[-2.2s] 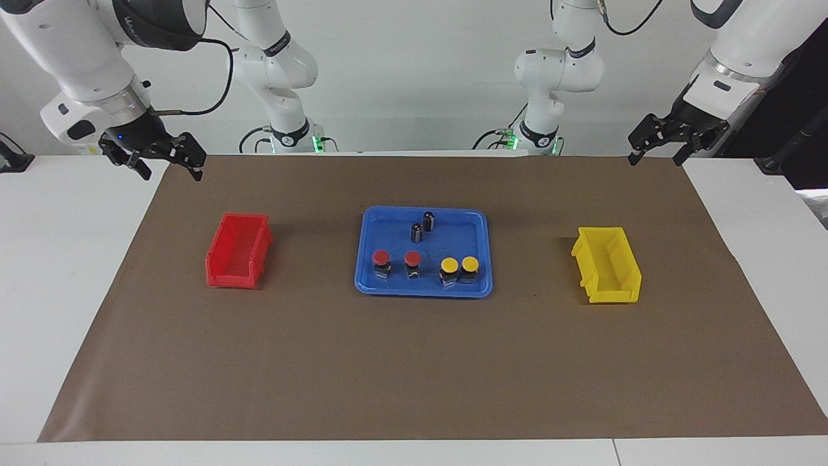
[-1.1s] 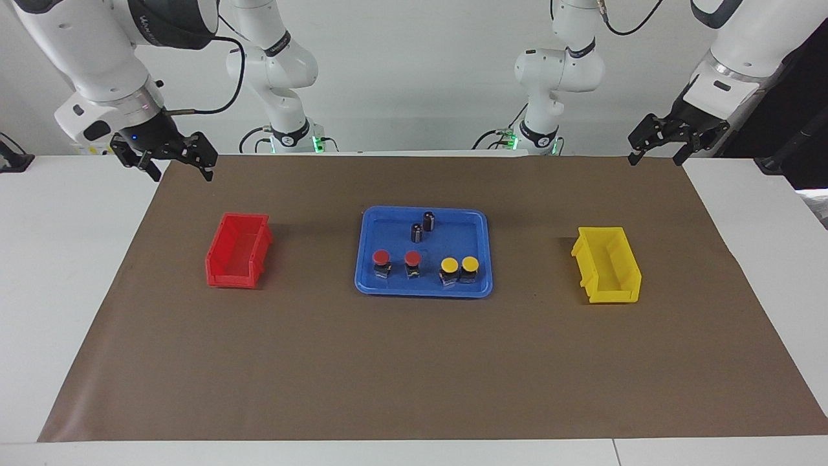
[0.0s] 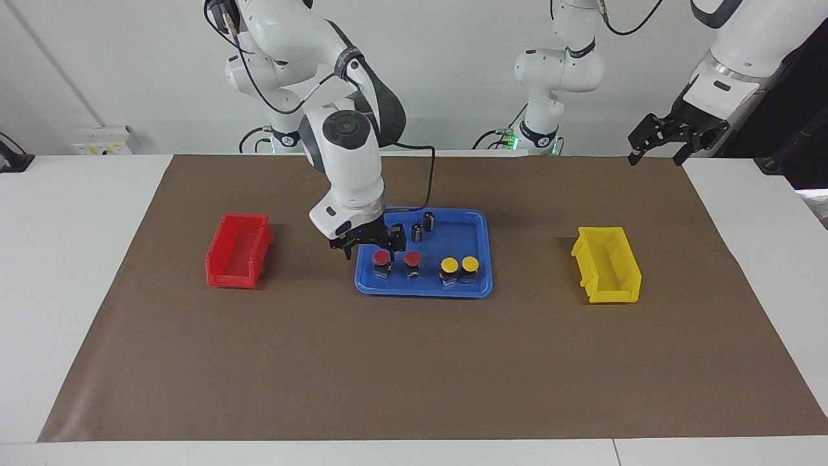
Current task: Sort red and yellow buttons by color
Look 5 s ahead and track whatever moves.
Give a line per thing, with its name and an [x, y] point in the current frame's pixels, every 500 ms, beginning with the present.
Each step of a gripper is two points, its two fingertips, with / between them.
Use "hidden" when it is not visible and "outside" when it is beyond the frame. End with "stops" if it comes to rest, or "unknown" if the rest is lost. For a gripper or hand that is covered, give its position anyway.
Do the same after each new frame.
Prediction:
red push button: [382, 264] [382, 264] [382, 264] [382, 264] [376, 263] [310, 240] [247, 223] [239, 232] stops
robot's left gripper: [635, 161]/[677, 161] [635, 161]/[677, 161] [633, 161]/[675, 161] [637, 152]/[679, 150] [636, 152]/[676, 150] [560, 190]/[596, 186] [474, 260]/[504, 253] [468, 268]/[496, 261] [462, 264]/[489, 258] [463, 264]/[486, 259] [460, 263]/[475, 260]
robot's right gripper: [350, 257]/[390, 259] [356, 264]/[393, 265] [364, 261]/[396, 262] [366, 262]/[393, 262] [373, 264]/[387, 264] [313, 243]/[329, 244] [213, 213]/[229, 213] [229, 230]/[243, 230] [231, 236]/[245, 235] stops

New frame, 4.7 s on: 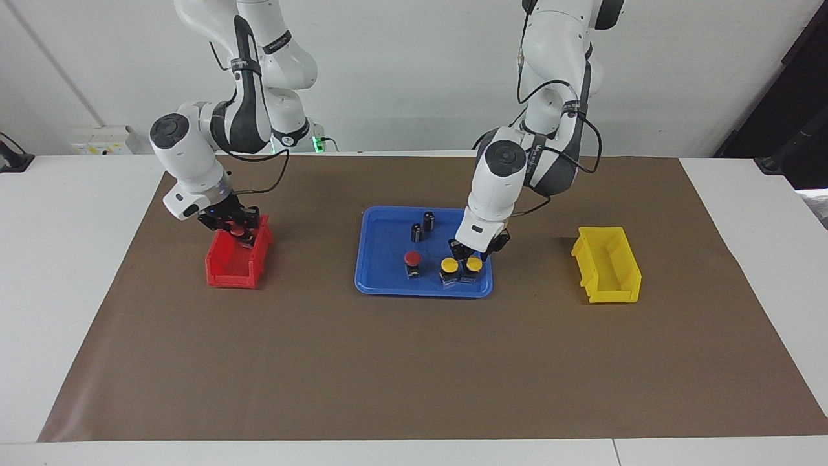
red push button: [413, 264] [413, 264] [413, 264] [413, 264] [413, 264] [413, 264] [413, 264] [410, 263] [303, 242] [236, 246] [225, 254]
yellow push button: [472, 269] [469, 266] [514, 239] [603, 239] [616, 246] [609, 252] stops
robot's left gripper: [464, 264]/[482, 260] [461, 262]/[475, 259] [502, 233]/[517, 230] [604, 230]/[620, 228] [613, 240]/[626, 236] [601, 250]/[614, 246] [602, 240]/[622, 235] [638, 183]/[675, 179] [639, 163]/[680, 162] [526, 212]/[566, 213] [447, 257]/[484, 257]
robot's right gripper: [235, 235]/[248, 235] [231, 235]/[254, 234] [228, 232]/[252, 230] [268, 227]/[310, 225] [386, 251]/[426, 251] [396, 269]/[432, 268] [395, 266]/[425, 265] [404, 265]/[417, 264] [311, 247]/[326, 247] [212, 247]/[228, 246] [216, 253]/[231, 251]

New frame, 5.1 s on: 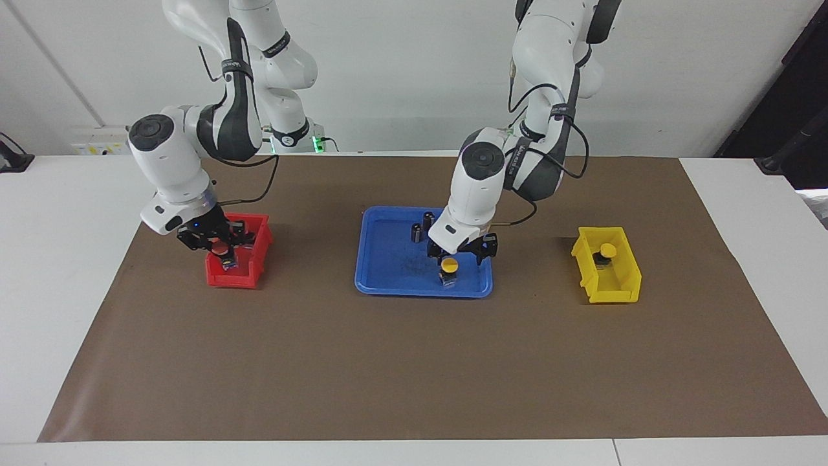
red push button: [224, 255] [234, 256] [239, 256] stops
yellow push button: [449, 271] [449, 271] [452, 269] [505, 263] [608, 259] [619, 274] [615, 279] stops
robot's left gripper: [441, 263]/[477, 263] [441, 268]/[469, 266] [438, 267]/[454, 265] [488, 249]/[505, 246] [614, 252]/[630, 250] [617, 264]/[633, 264] [611, 270]/[626, 270] [611, 274]/[627, 274] [617, 257]/[636, 257] [632, 208]/[672, 209] [645, 163]/[689, 166]
robot's right gripper: [217, 255]/[232, 253] [228, 257]/[242, 255] [223, 256]/[248, 254] [213, 253]/[243, 249] [189, 230]/[234, 223] [163, 190]/[211, 187] [140, 184]/[189, 183] [135, 183]/[183, 183] [137, 183]/[185, 182] stops

